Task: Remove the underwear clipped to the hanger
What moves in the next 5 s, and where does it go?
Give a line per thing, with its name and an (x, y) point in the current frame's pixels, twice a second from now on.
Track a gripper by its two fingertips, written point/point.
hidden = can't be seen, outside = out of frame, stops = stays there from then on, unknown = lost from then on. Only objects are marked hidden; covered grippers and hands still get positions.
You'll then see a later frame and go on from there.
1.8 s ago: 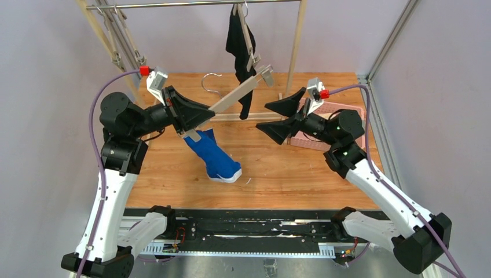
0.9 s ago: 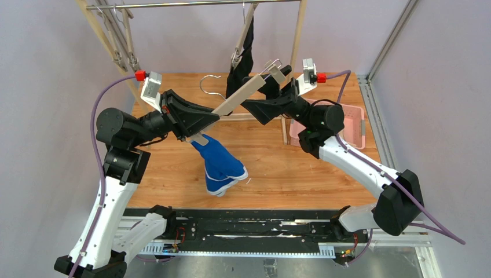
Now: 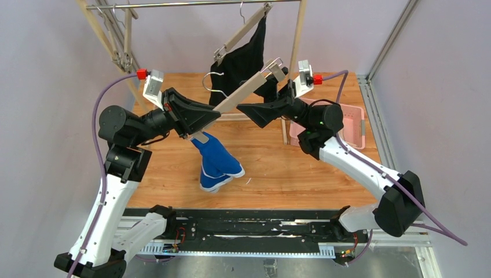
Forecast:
blue underwear with white trim: (219, 163) (219, 163) (219, 162) (220, 162) (250, 154) (262, 157) (257, 160) (255, 161) (255, 161) (256, 162) (261, 167)
wooden clip hanger: (237, 98) (238, 101) (239, 99) (239, 98) (256, 108) (256, 108) (255, 109) stops
left gripper: (219, 111)/(220, 116) (222, 113)/(222, 118) (222, 112)/(223, 117) (222, 112)/(223, 117) (218, 107)/(226, 126) (219, 124)/(229, 141) (222, 123)/(233, 143) (233, 121)/(240, 143) (242, 127)/(245, 149) (243, 135)/(245, 141) (243, 126)/(245, 139)
right gripper: (245, 82)/(236, 107) (236, 81)/(235, 95) (238, 81)/(235, 97) (238, 83)/(236, 97) (239, 86)/(236, 98) (241, 85)/(238, 96) (240, 84)/(237, 96) stops

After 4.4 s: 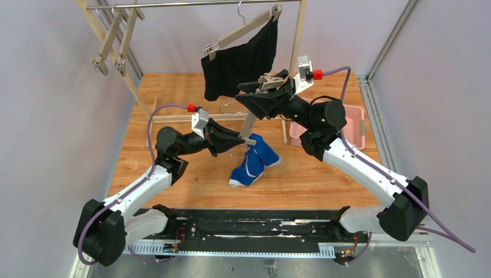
blue underwear with white trim: (255, 161) (260, 166) (262, 168) (262, 168) (262, 168) (262, 168) (262, 168) (262, 170) (264, 171) (287, 149) (312, 121)
wooden clip hanger: (254, 111) (253, 111) (254, 109) (251, 100) (221, 96) (172, 100) (174, 104) (175, 79) (173, 56) (164, 42) (162, 32)
left gripper: (243, 136)/(245, 141) (243, 127)/(245, 139) (246, 128)/(249, 136) (245, 127)/(247, 132) (217, 128)/(217, 134) (173, 135)/(170, 143) (169, 128)/(169, 137) (170, 101)/(170, 109) (168, 78)/(168, 86) (164, 67)/(163, 74) (163, 56)/(163, 63)
right gripper: (237, 86)/(235, 98) (237, 87)/(234, 99) (238, 86)/(236, 96) (248, 86)/(238, 102) (262, 97)/(247, 115) (276, 114)/(260, 129) (256, 172)/(270, 193) (252, 175)/(264, 191) (253, 172)/(263, 186) (286, 141)/(291, 154) (319, 111)/(320, 125)

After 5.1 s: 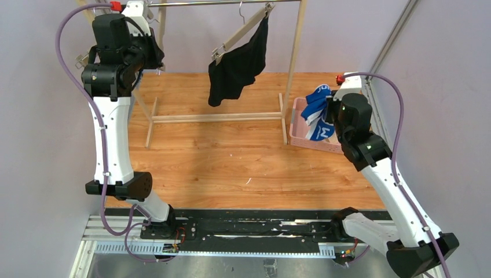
blue underwear with white trim: (319, 114) (327, 124) (328, 129) (327, 130) (316, 128) (311, 126) stops
wooden clip hanger: (161, 29) (160, 26) (161, 25) (157, 29) (158, 32) (154, 34) (151, 35) (152, 35) (154, 34) stops
left gripper: (163, 53)/(163, 61) (163, 50)/(163, 58) (164, 47)/(164, 56) (168, 46)/(166, 56) (161, 49)/(159, 63) (168, 48)/(164, 68) (217, 39)/(210, 56) (228, 37)/(220, 54) (236, 38)/(228, 53) (235, 39)/(228, 51) (232, 37)/(226, 47)
right gripper: (328, 104)/(327, 118) (335, 108)/(334, 122) (337, 111)/(336, 126) (334, 111)/(333, 128) (333, 106)/(330, 128) (336, 104)/(330, 127) (338, 109)/(333, 130) (336, 114)/(331, 134) (334, 117)/(330, 136) stops

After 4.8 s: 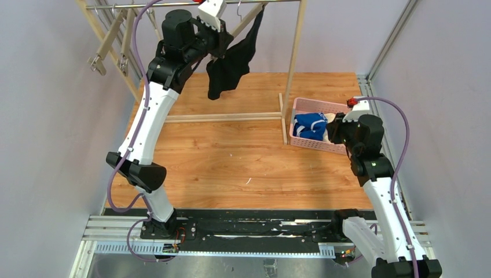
black underwear: (233, 60) (234, 57) (233, 57) (223, 74) (221, 106) (228, 142) (233, 165) (234, 167) (235, 165) (230, 166) (211, 176)
wooden clip hanger: (239, 28) (237, 26) (232, 26) (224, 43) (223, 77) (229, 116) (234, 142) stops
left gripper: (232, 38)/(226, 48) (232, 35)/(226, 46) (228, 36)/(222, 47) (217, 56)/(212, 65) (212, 90)/(209, 97) (214, 124)/(215, 130) (216, 146)/(218, 151) stops
right gripper: (332, 119)/(328, 137) (332, 120)/(328, 138) (332, 120)/(328, 138) (331, 118)/(327, 137) (321, 115)/(317, 135) (307, 111)/(302, 133) (291, 111)/(286, 134) (279, 116)/(275, 135) (276, 119)/(273, 133) (272, 121)/(271, 136) (272, 126)/(269, 137)

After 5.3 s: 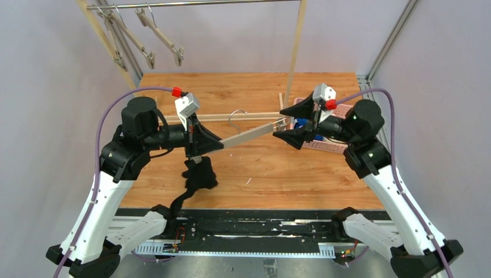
black underwear: (195, 179) (224, 174) (221, 168) (236, 168) (241, 163) (242, 163) (243, 162) (243, 162) (246, 165) (247, 171) (248, 176)
wooden clip hanger: (238, 139) (242, 125) (250, 108) (262, 105) (267, 100) (269, 98) (270, 97) (272, 98) (276, 99) stops
left gripper: (222, 141)/(224, 147) (224, 131)/(226, 136) (231, 119)/(232, 124) (241, 117)/(243, 123) (247, 113)/(249, 119) (249, 112)/(250, 118) (250, 112)/(252, 119) (246, 114)/(251, 124) (238, 119)/(245, 130) (243, 119)/(248, 127) (249, 117)/(252, 124)
right gripper: (280, 112)/(273, 134) (289, 104)/(278, 121) (277, 97)/(272, 113) (271, 87)/(270, 105) (269, 91)/(268, 100) (270, 94)/(267, 98) (268, 94)/(265, 100) (269, 96)/(266, 101) stops

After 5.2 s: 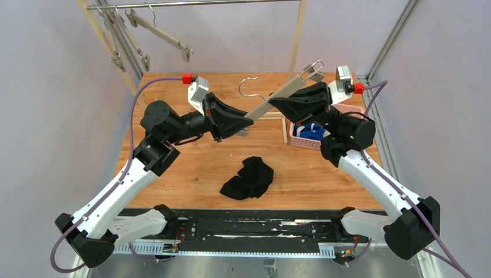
black underwear: (249, 179) (249, 179) (249, 179) (249, 179) (247, 185) (271, 162) (310, 131) (333, 120) (339, 124) stops
wooden clip hanger: (278, 98) (248, 95) (220, 99) (221, 104) (228, 80) (231, 56) (223, 39) (211, 31) (205, 28) stops
left gripper: (252, 117)/(254, 122) (230, 116)/(231, 122) (210, 119)/(210, 125) (212, 119)/(212, 125) (221, 94)/(221, 101) (226, 73)/(225, 80) (221, 58)/(221, 66) (212, 50)/(212, 59) stops
right gripper: (272, 96)/(269, 101) (272, 105)/(264, 114) (266, 126)/(256, 140) (248, 163)/(258, 184) (244, 175)/(255, 190) (272, 155)/(278, 169) (315, 122)/(315, 138) (340, 110)/(339, 125) (349, 113)/(347, 127) stops

